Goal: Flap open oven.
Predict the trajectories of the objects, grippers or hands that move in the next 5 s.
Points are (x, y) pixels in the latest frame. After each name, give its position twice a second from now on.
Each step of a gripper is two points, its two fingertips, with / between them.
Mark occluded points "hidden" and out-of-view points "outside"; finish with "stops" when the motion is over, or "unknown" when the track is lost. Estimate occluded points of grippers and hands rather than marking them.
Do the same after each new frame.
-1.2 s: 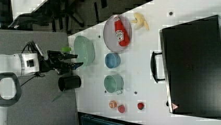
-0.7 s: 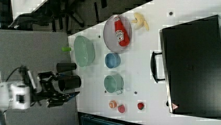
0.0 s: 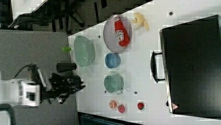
oven door with black handle: (165, 68) (165, 68) (165, 68) (165, 68) (165, 68) (164, 68) (163, 68) (157, 66) stops
robot gripper: (84, 82)/(85, 86) (109, 82)/(111, 85) (128, 80)/(130, 82) (142, 76)/(144, 77) (156, 71)/(158, 72) (160, 70)/(162, 70) (158, 69)/(160, 69) (148, 66)/(150, 66) (147, 66)/(149, 67) (141, 66)/(143, 67) (122, 64)/(124, 66)

